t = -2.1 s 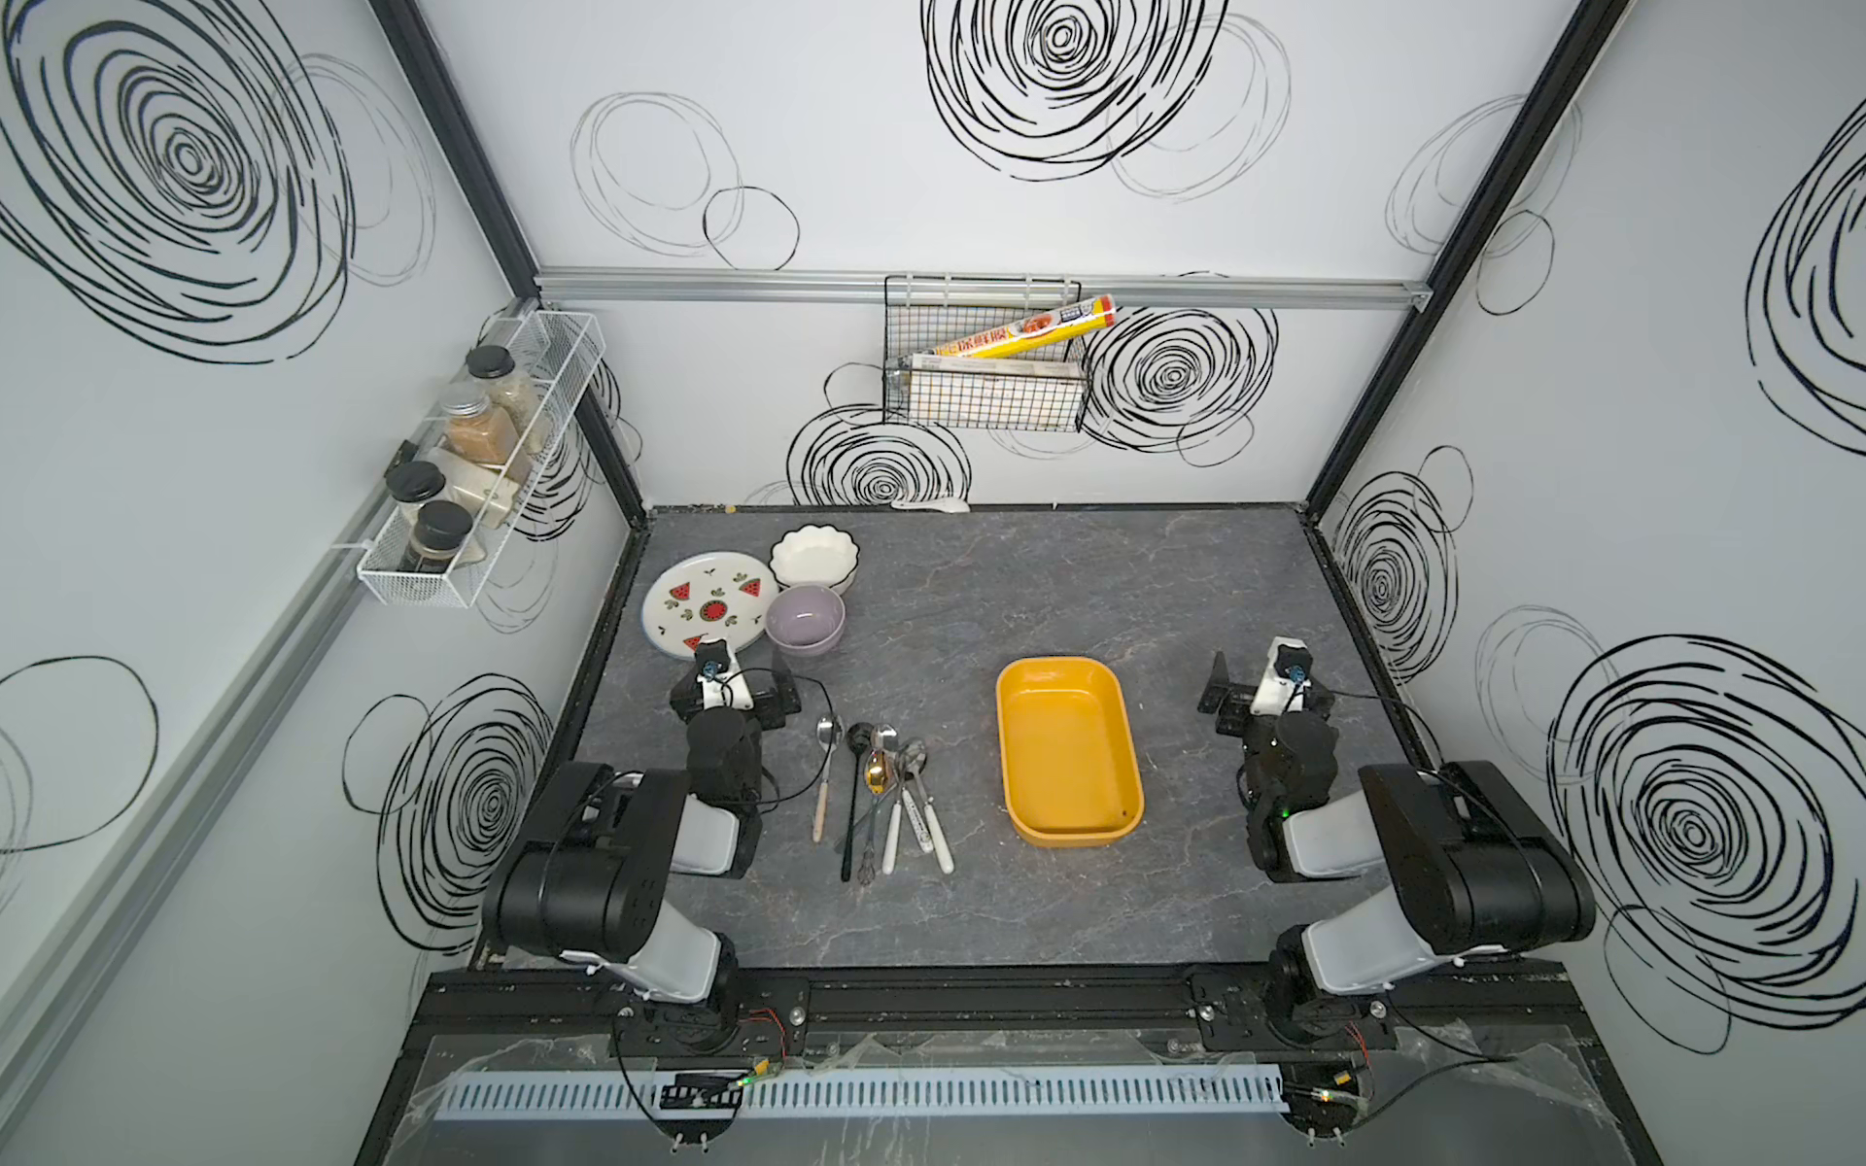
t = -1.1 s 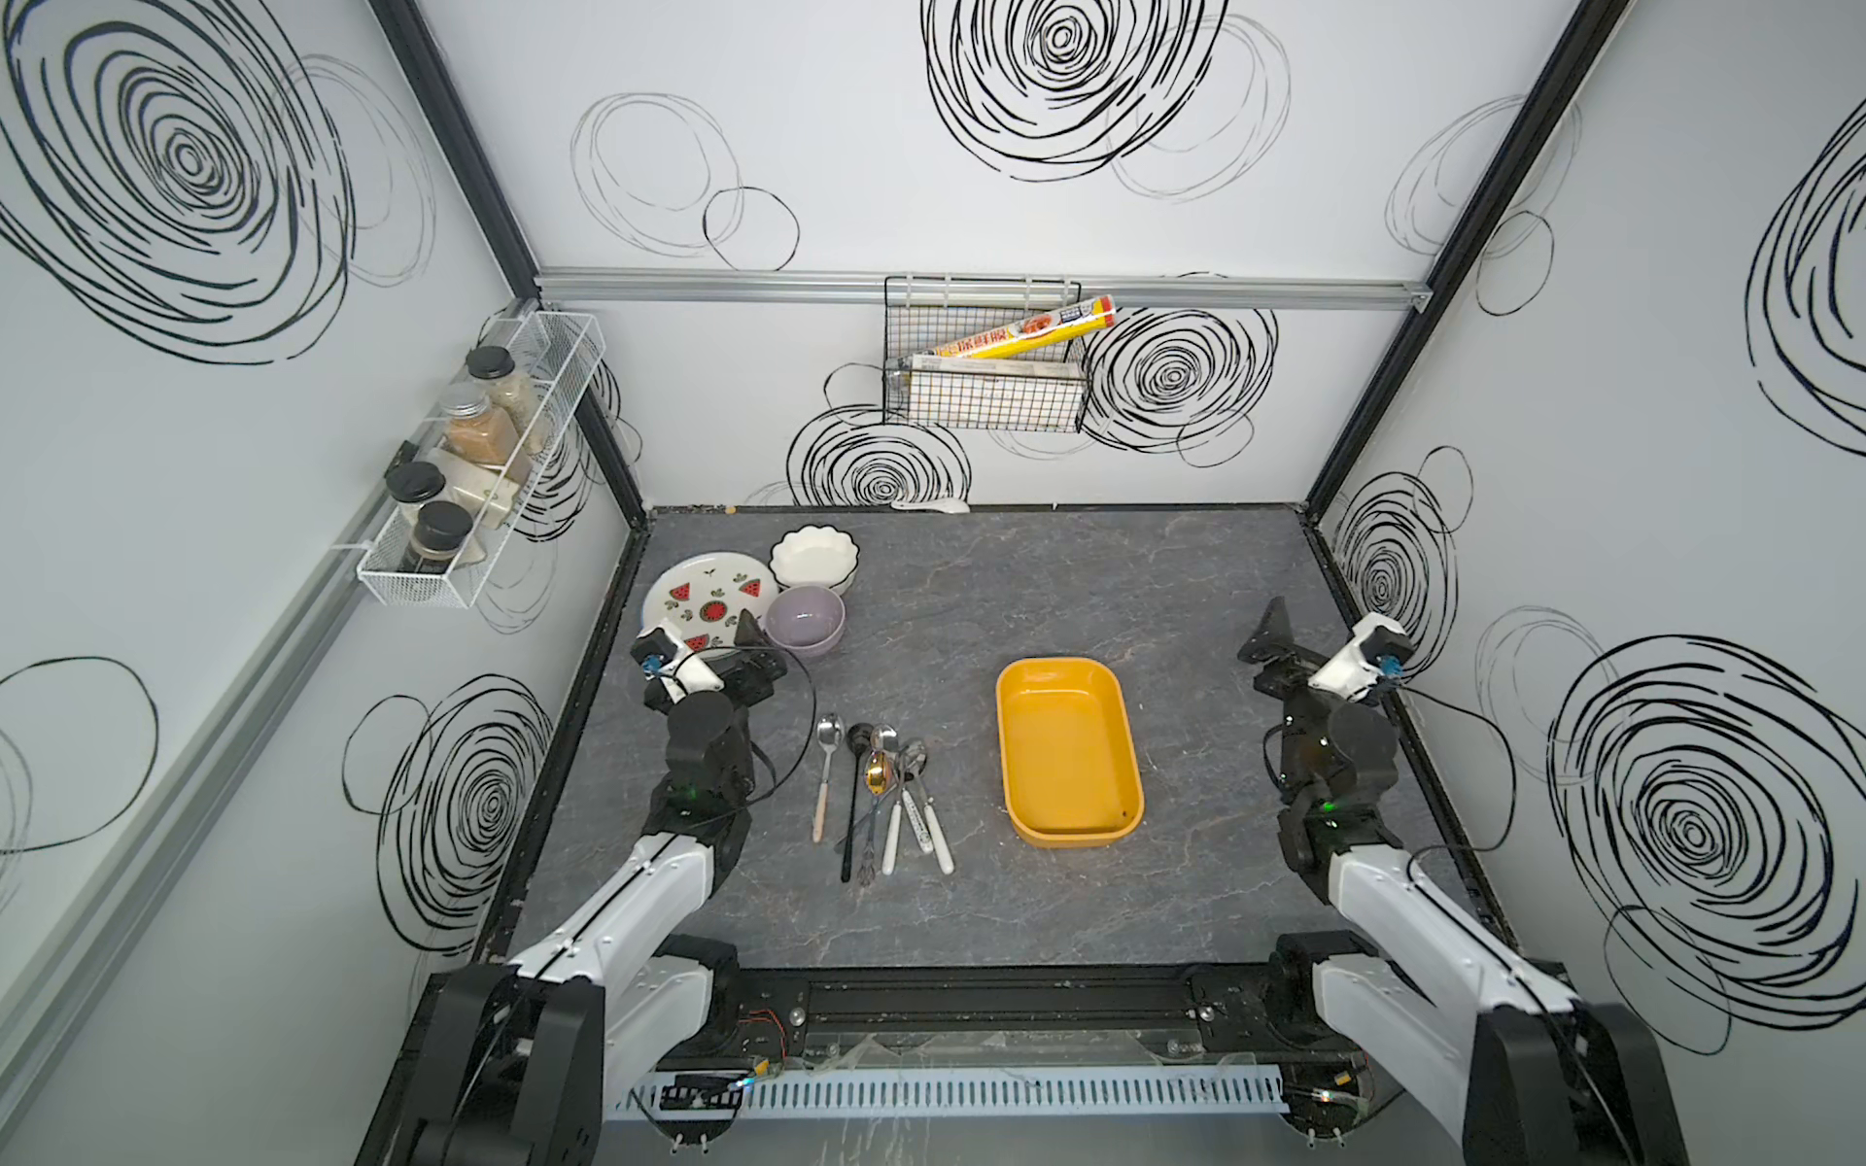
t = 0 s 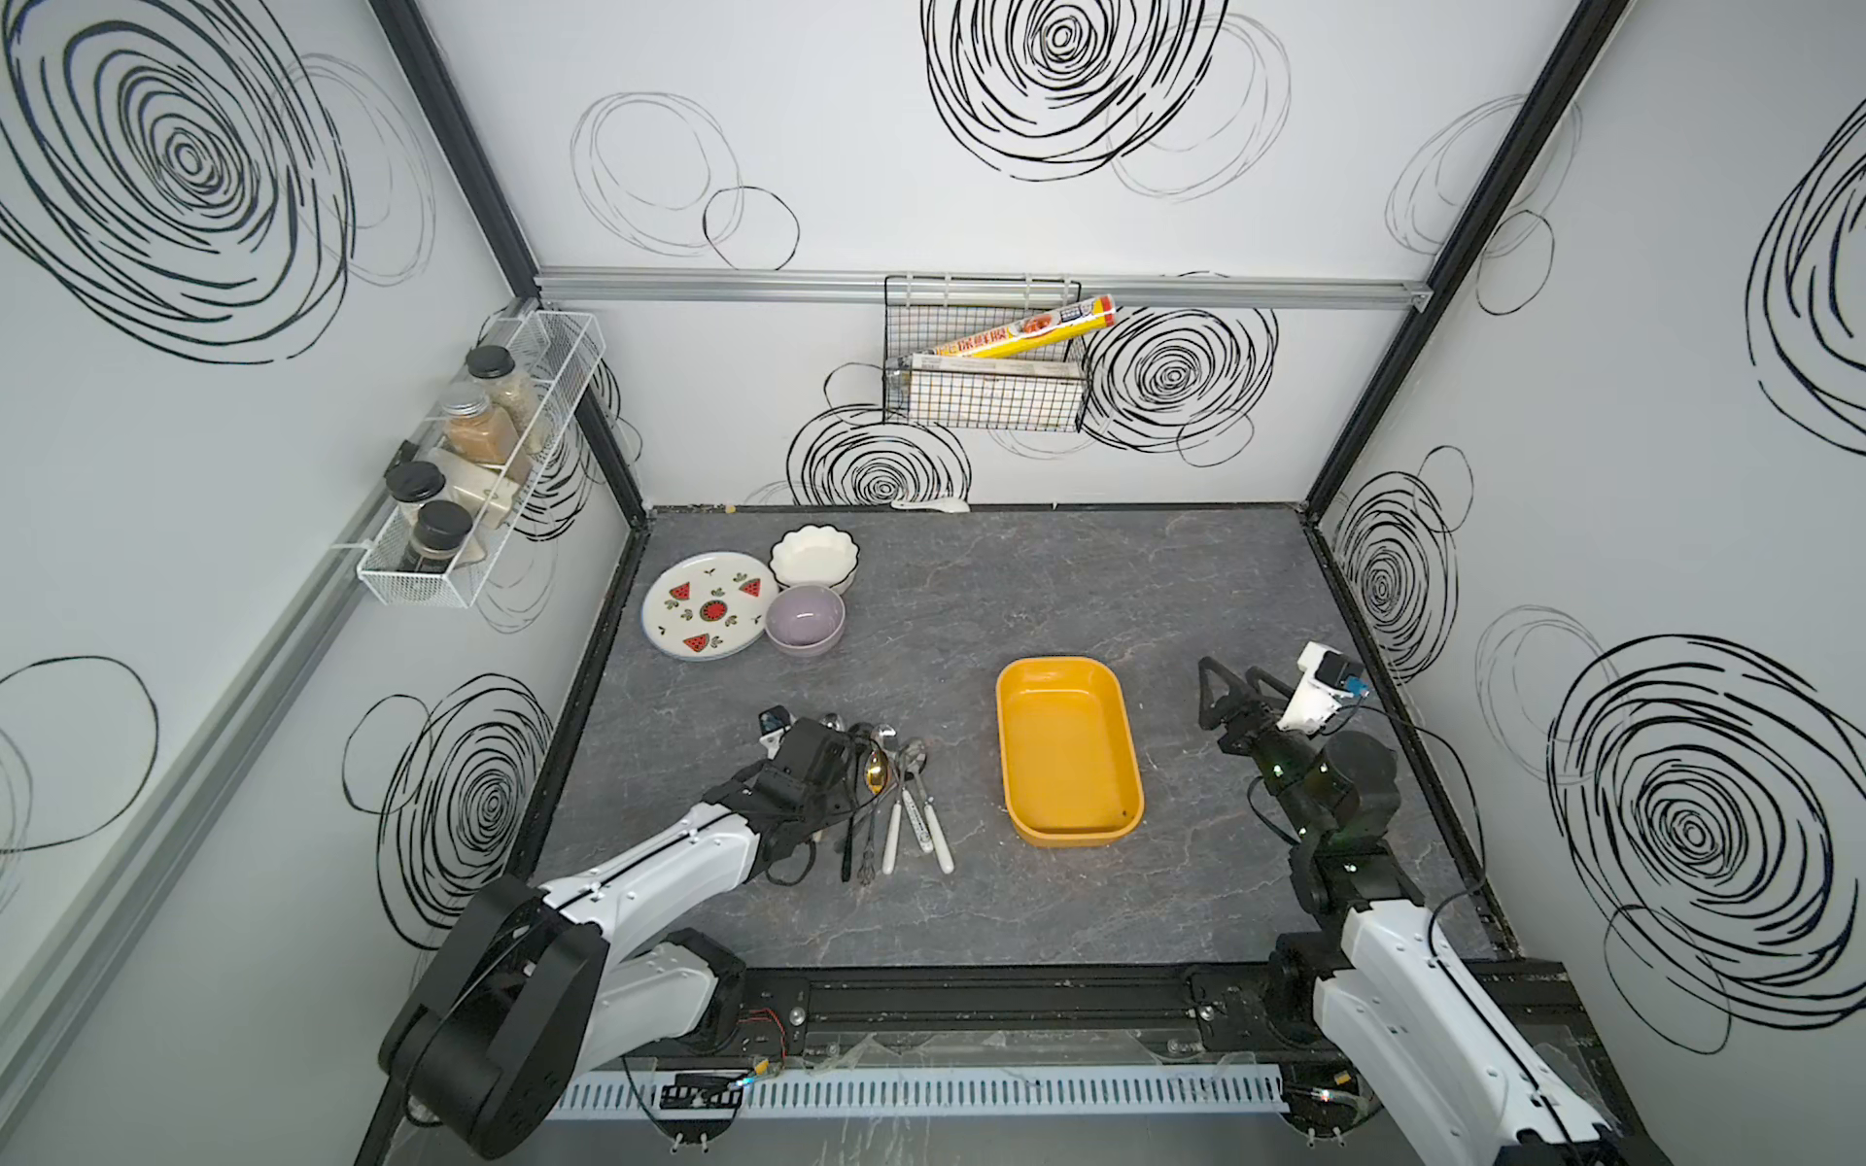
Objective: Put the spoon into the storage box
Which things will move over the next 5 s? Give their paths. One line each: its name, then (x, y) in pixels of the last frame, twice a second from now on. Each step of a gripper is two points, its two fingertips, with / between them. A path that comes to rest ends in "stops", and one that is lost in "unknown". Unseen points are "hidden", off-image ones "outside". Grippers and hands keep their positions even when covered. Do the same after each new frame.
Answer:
spoon with wooden handle: (822, 775) hidden hidden hidden hidden hidden hidden hidden (1093, 743) stops
robot's left gripper: (798, 806)/(844, 787) (810, 797)/(850, 785) (831, 801)/(845, 797) (821, 809)/(831, 807) (881, 735)/(891, 733) (1056, 733)/(1066, 733) (1077, 764)/(1087, 764) (1091, 763)/(1100, 763) (1066, 741)/(1109, 740) (794, 688)/(847, 669) (772, 715)/(829, 700)
robot's right gripper: (1202, 661)/(1246, 670) (1207, 659)/(1251, 668) (1211, 658)/(1255, 667) (1211, 659)/(1255, 669) (1214, 665)/(1257, 676) (1220, 664)/(1263, 679) (1224, 665)/(1267, 682) (1224, 667)/(1266, 683) (1220, 669)/(1263, 685) (1102, 636)/(1135, 634) (936, 772)/(966, 759)

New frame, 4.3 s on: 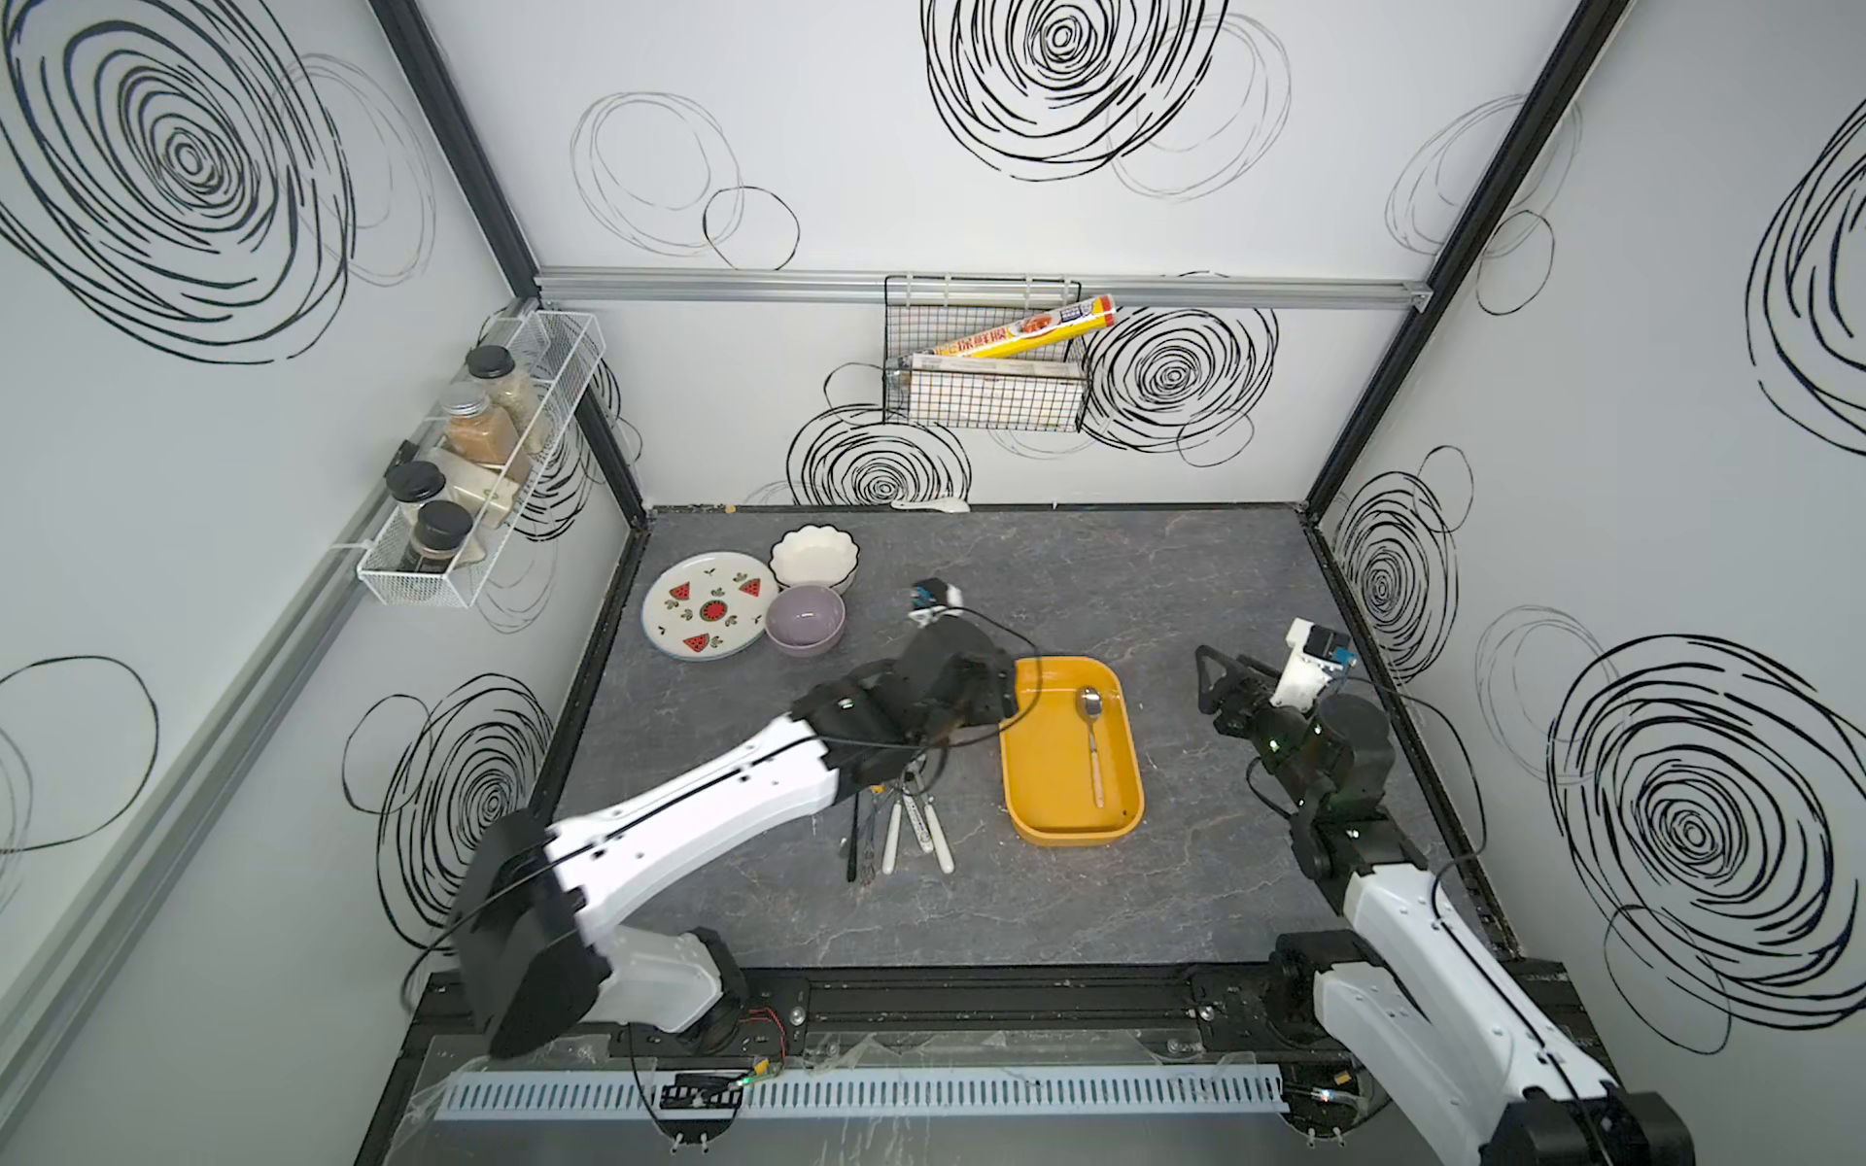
yellow storage box: (1067, 749) (1067, 749) (1047, 739) (1027, 729) (1013, 724) (1009, 726) (1009, 729) (1011, 726) (1012, 726) (1014, 712) (1039, 708)
spoon with wooden handle: (1093, 743) (1093, 743) (1066, 729) (1039, 714) (1018, 707) (1006, 711) (1006, 708) (1003, 706) (1003, 705) (1015, 694) (1043, 692)
robot's left gripper: (957, 675)/(1012, 667) (769, 710)/(826, 694) stops
robot's right gripper: (1196, 649)/(1233, 658) (980, 716)/(1012, 705) (922, 800)/(949, 788) (919, 827)/(945, 814) (924, 837)/(952, 823) (919, 807)/(949, 792) (1006, 675)/(1041, 666) (1034, 666)/(1067, 657) (1027, 672)/(1055, 663) (1045, 681)/(1059, 676) (1118, 704)/(1131, 703)

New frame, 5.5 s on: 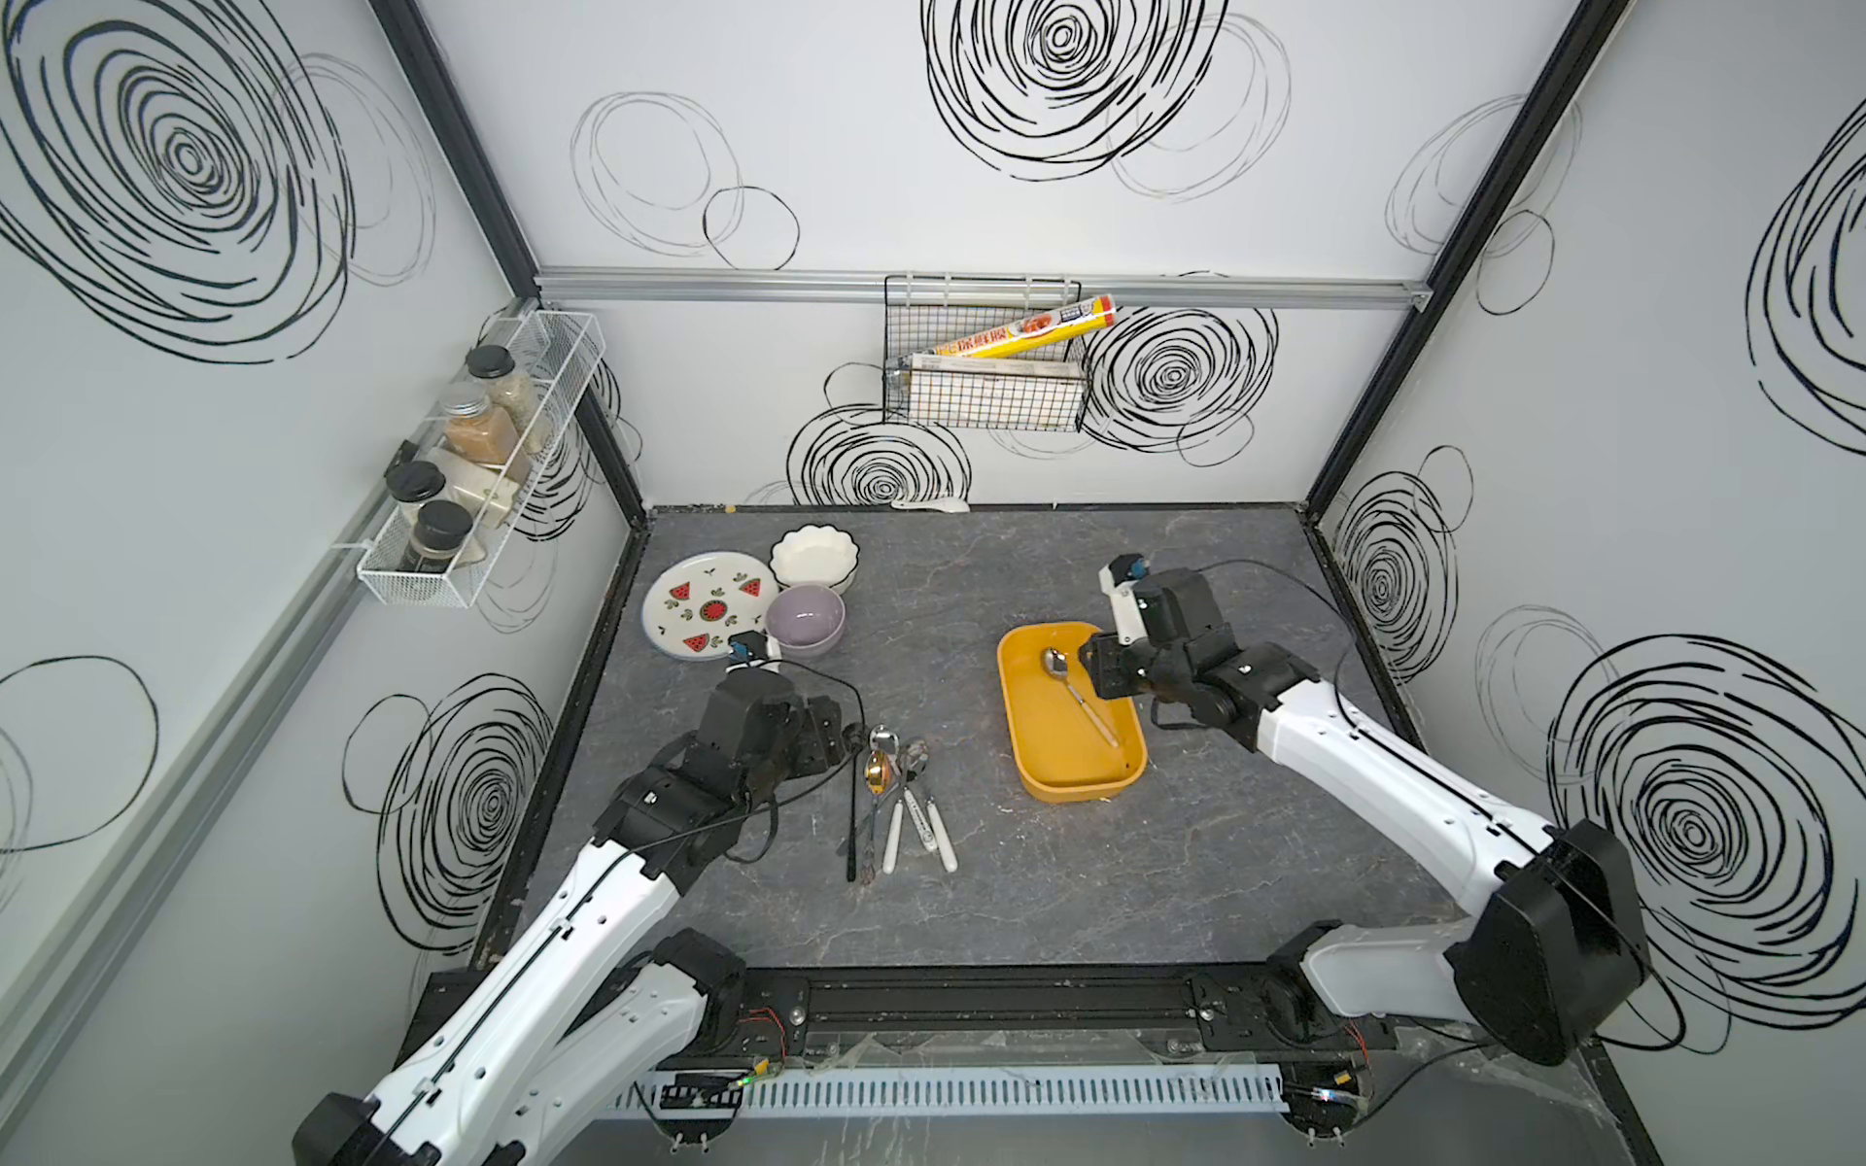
spoon with black-and-white patterned handle: (933, 805) (934, 804) (935, 803) (939, 799) (966, 757) (988, 724) (986, 727) (983, 731) (981, 732) (978, 732) (967, 748)
robot's left gripper: (779, 722)/(836, 710) (766, 717)/(822, 703) (766, 717)/(822, 703) (766, 717)/(822, 703) (771, 720)/(827, 705) (837, 664)/(881, 641) (907, 661)/(957, 641) (918, 682)/(971, 668) (928, 686)/(963, 677) (933, 687)/(961, 679) (917, 683)/(942, 675)
robot's right gripper: (1076, 656)/(1099, 653) (934, 799)/(957, 786) (930, 825)/(948, 815) (941, 821)/(952, 815) (962, 778)/(970, 773) (1010, 760)/(1017, 752) (998, 752)/(1005, 744) (993, 750)/(999, 742) (991, 753)/(998, 744) (989, 759)/(995, 751) (968, 759)/(981, 743)

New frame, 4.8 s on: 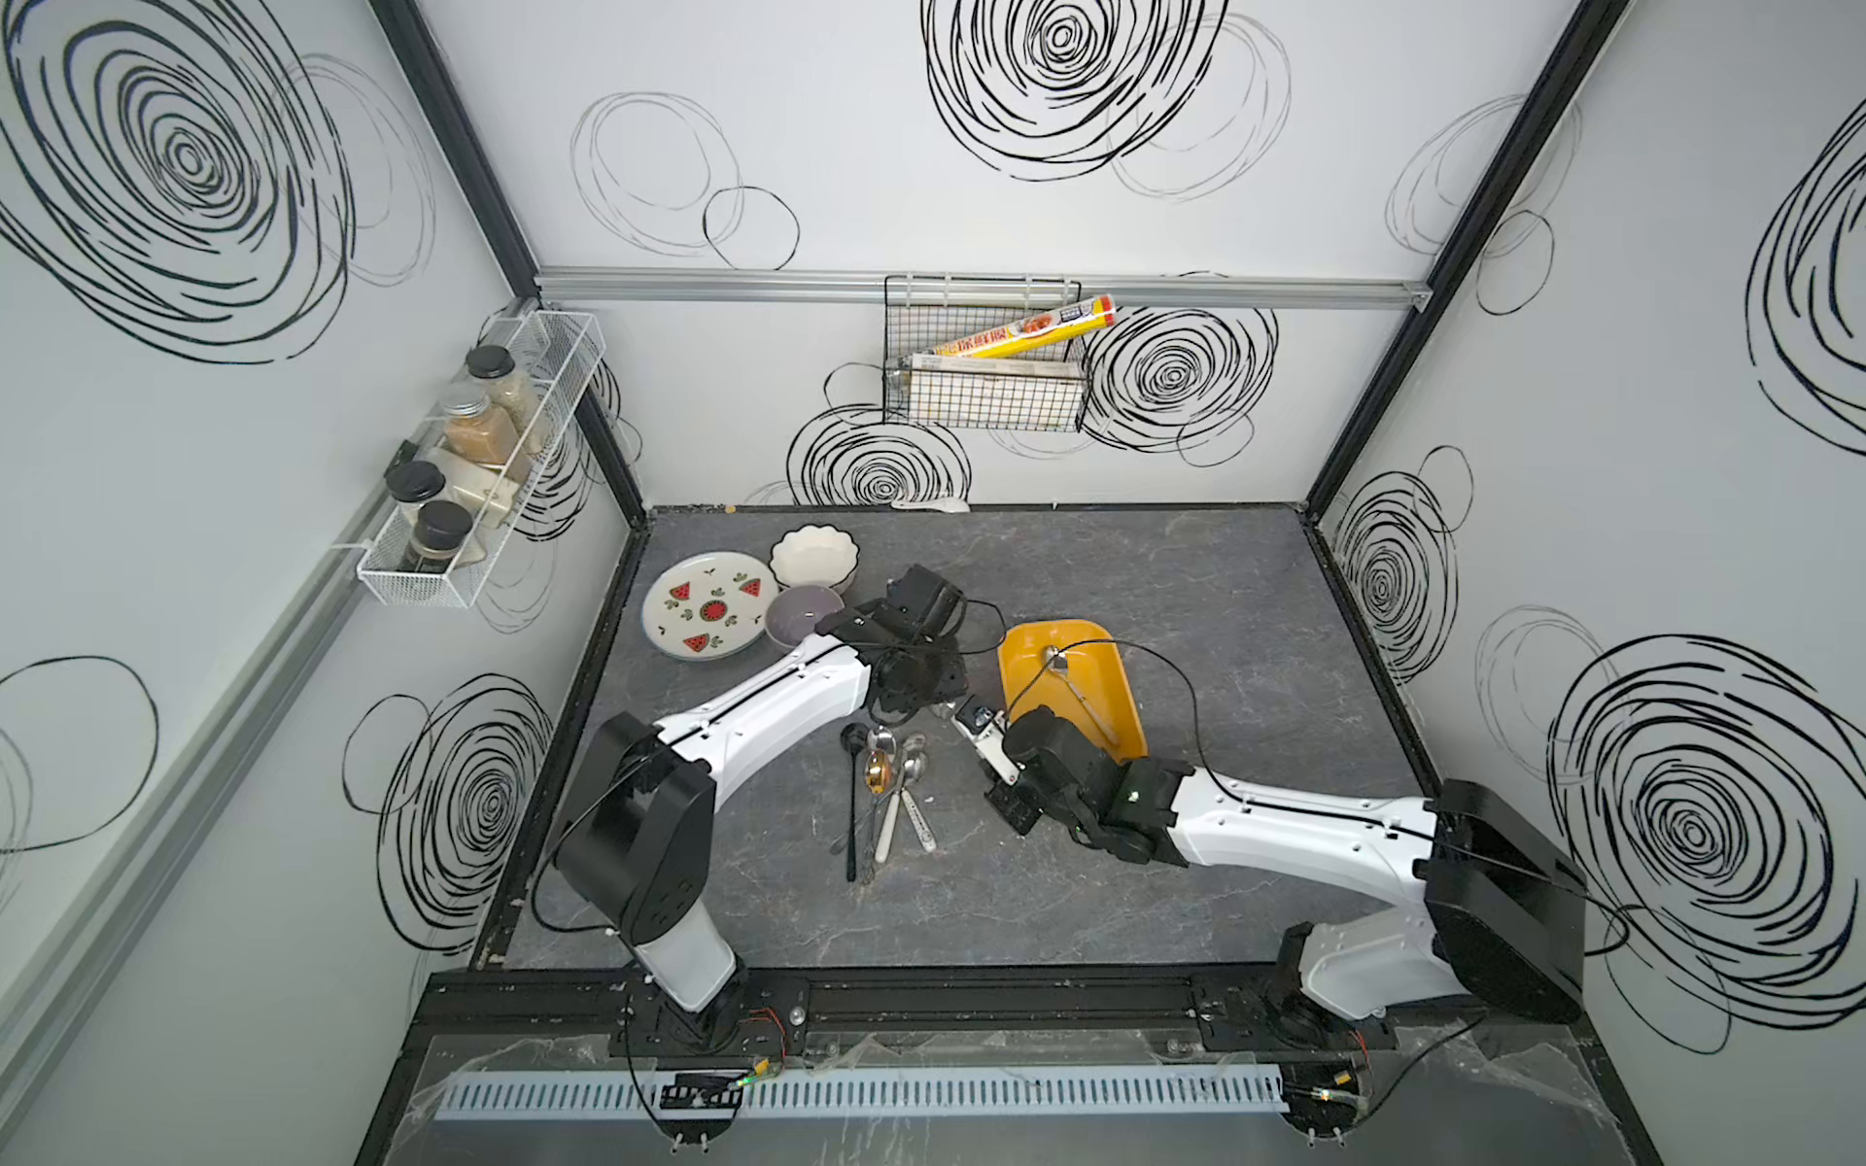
spoon with black-and-white patterned handle: (977, 732) (953, 772) (914, 782) (905, 786) (904, 787) (903, 782) (903, 755) (1003, 674) (1064, 664) (1058, 691) (1054, 704)
robot's left gripper: (929, 687)/(957, 679) (899, 672)/(902, 671) (876, 679)/(879, 678) (821, 700)/(824, 699) (811, 706)/(822, 703) (810, 706)/(821, 702) (794, 706)/(815, 699) (747, 698)/(798, 678) (758, 703)/(808, 685) stops
robot's right gripper: (981, 766)/(990, 755) (953, 770)/(974, 739) (949, 782)/(970, 744) (927, 783)/(931, 738) (934, 793)/(933, 756) (930, 796)/(929, 784) (931, 768)/(933, 757) (1029, 684)/(1038, 677) (1067, 712)/(1077, 710) (1057, 728)/(1067, 727) (1054, 730)/(1065, 729)

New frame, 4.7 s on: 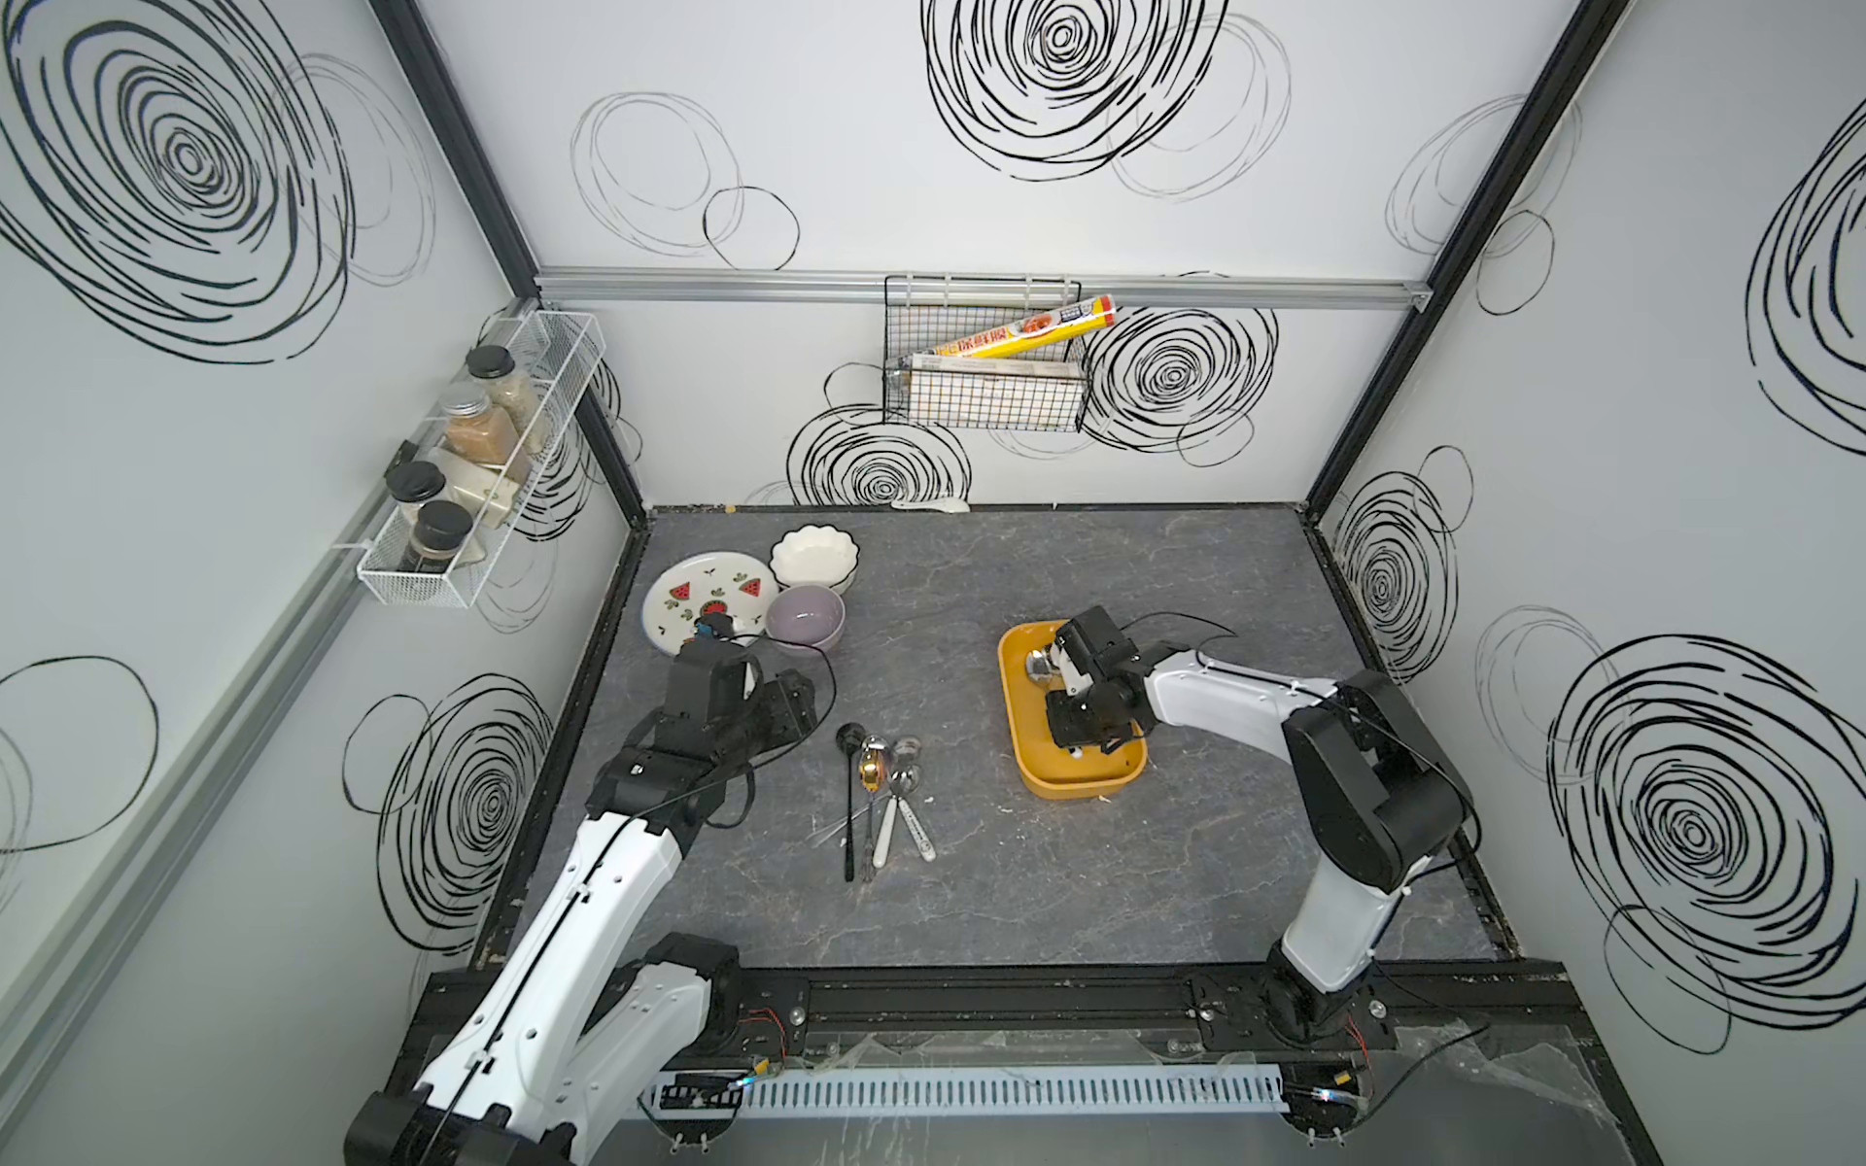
spoon with white handle: (892, 807) (892, 807) (892, 807) (892, 807) (892, 807) (892, 807) (892, 807) (896, 804) (921, 754) (945, 737) (956, 752)
robot's left gripper: (761, 704)/(811, 687) (803, 716)/(854, 705) (874, 800)/(919, 796) (878, 815)/(908, 812) (880, 818)/(910, 819) (878, 819)/(906, 821) (883, 822)/(906, 824) (890, 817)/(902, 818) (923, 763)/(935, 766) (937, 772)/(947, 777) (950, 781)/(959, 787)
robot's right gripper: (1055, 732)/(1065, 732) (1048, 728)/(1071, 727) (1058, 688)/(1090, 684) (1065, 695)/(1097, 691) (1065, 694)/(1096, 690) (1064, 698)/(1094, 693) (1062, 703)/(1093, 698) (1061, 697)/(1091, 693) (1039, 660)/(1065, 647) (1016, 721)/(1031, 671) (1011, 720)/(1010, 678)

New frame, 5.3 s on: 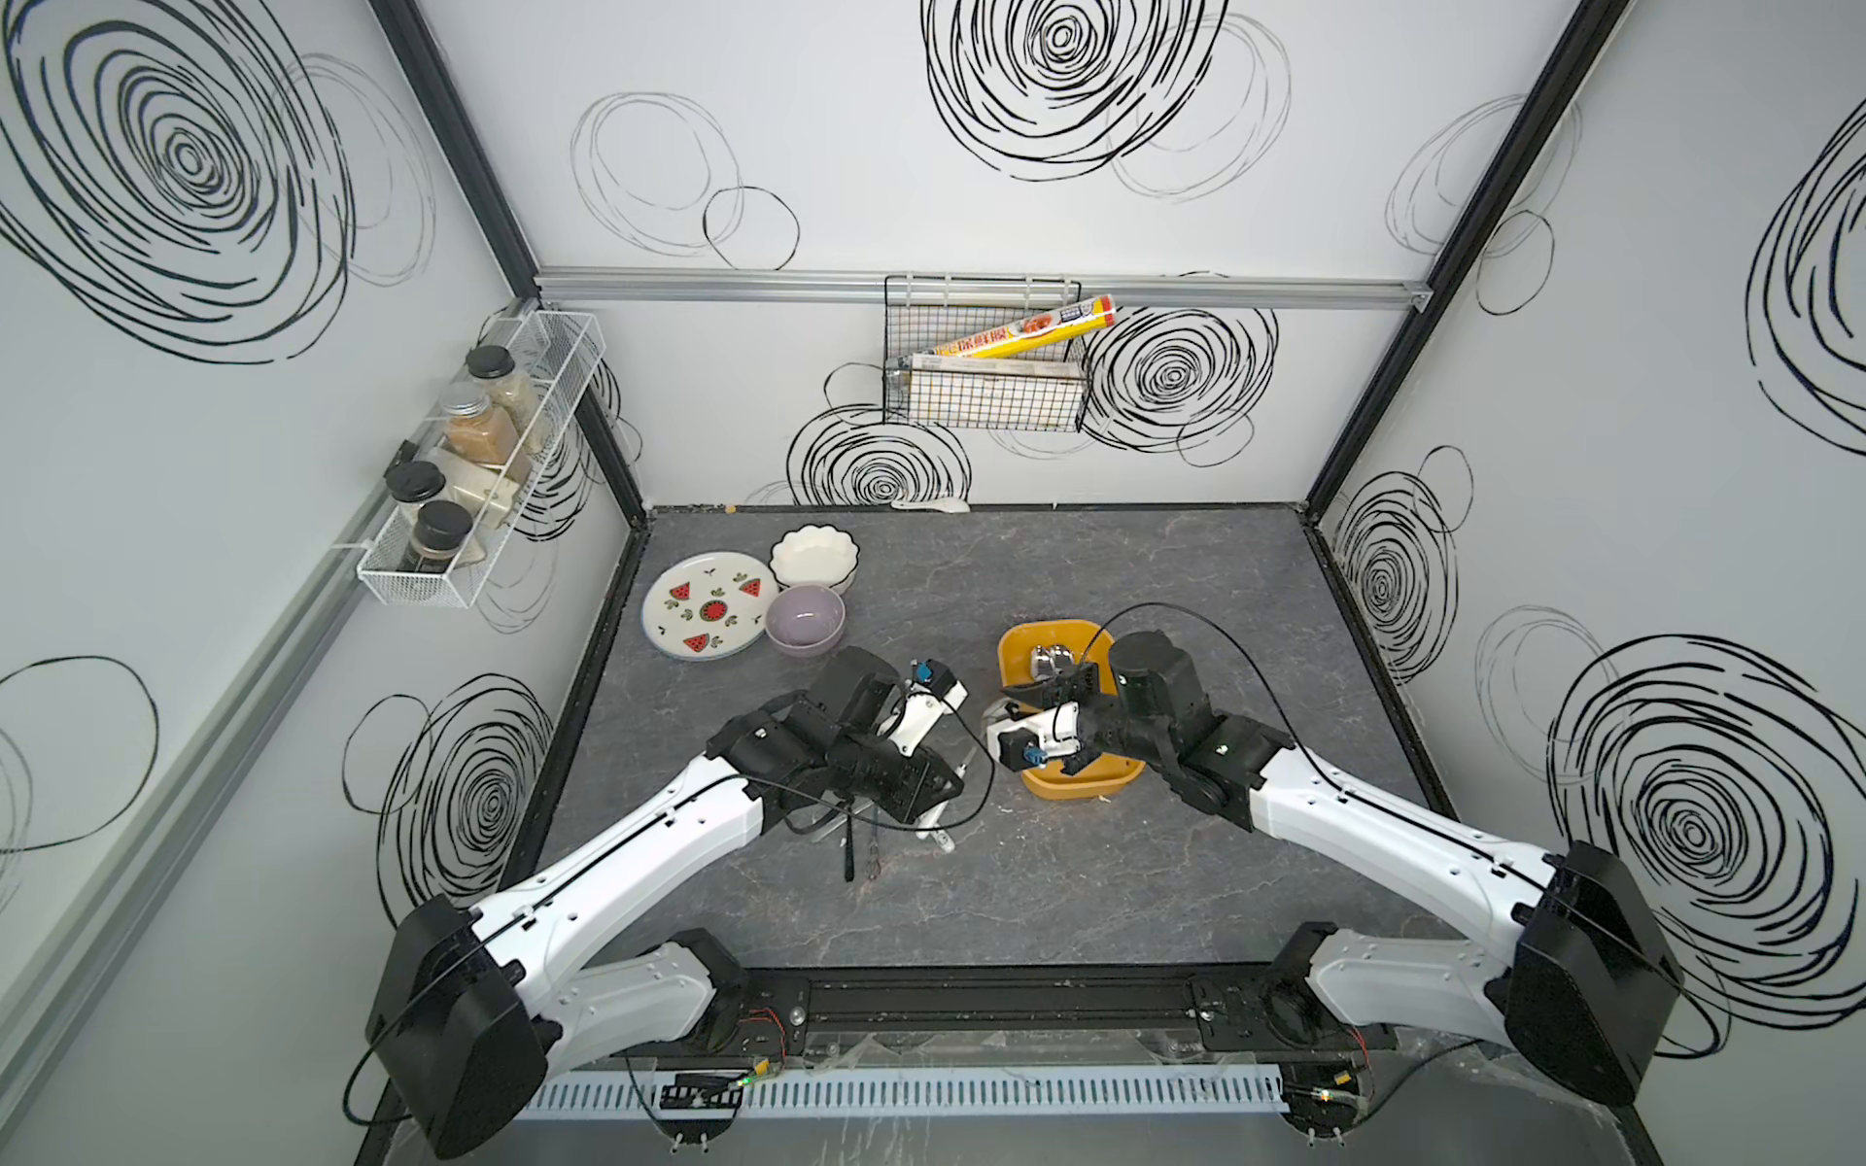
spoon with white handle: (962, 761) (957, 755) (949, 746) (943, 742) (940, 734) (948, 717) hidden hidden hidden hidden hidden
robot's left gripper: (953, 784)/(961, 791) (955, 791)/(963, 797) (925, 765)/(956, 785) (915, 760)/(945, 783) (924, 763)/(935, 770) (958, 739)/(969, 741) (1063, 704)/(1073, 702) (1081, 699)/(1088, 694) (1086, 700)/(1094, 695) (1089, 700)/(1102, 691) (1094, 709)/(1110, 700)
robot's right gripper: (1004, 717)/(1002, 692) (998, 712)/(998, 706) (992, 713)/(992, 710) (1003, 736)/(1003, 733) (1000, 733)/(999, 695) (1089, 627)/(1128, 604) (1167, 624)/(1219, 623) stops

